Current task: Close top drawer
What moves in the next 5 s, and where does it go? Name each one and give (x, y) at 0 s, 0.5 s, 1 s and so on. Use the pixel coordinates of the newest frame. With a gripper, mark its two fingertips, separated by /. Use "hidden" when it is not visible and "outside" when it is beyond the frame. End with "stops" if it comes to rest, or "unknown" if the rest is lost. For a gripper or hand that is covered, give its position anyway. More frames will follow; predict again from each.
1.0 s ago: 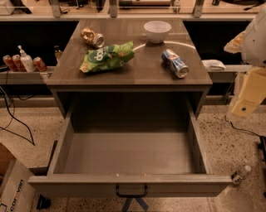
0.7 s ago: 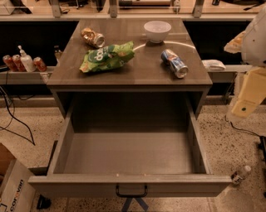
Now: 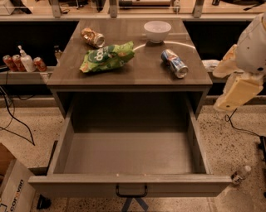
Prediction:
gray drawer with black handle: (130, 145) (130, 145) (130, 145) (130, 145) (130, 145) (130, 145) (130, 145) (130, 145) (130, 143) (130, 138) (130, 137)
robot gripper with yellow fingers: (214, 74)/(215, 108) (207, 108)/(209, 117) (203, 140)/(206, 145) (203, 142)/(206, 147) (206, 153)/(207, 159) (199, 170)/(201, 175) (197, 180)/(199, 185) (195, 187)/(197, 191) (194, 188)/(196, 192) (193, 179)/(195, 183) (191, 177)/(193, 181)

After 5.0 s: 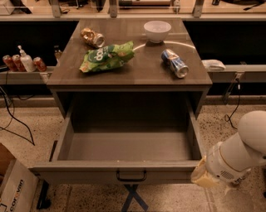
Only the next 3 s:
gray drawer with black handle: (130, 137) (131, 131) (131, 128) (131, 124) (131, 121) (131, 117) (131, 113)
robot gripper with yellow fingers: (191, 177)/(193, 181) (183, 167)/(185, 172) (178, 161)/(180, 164) (176, 156)/(177, 160) (173, 148)/(173, 154) (170, 138)/(168, 147) (168, 128)/(164, 141)

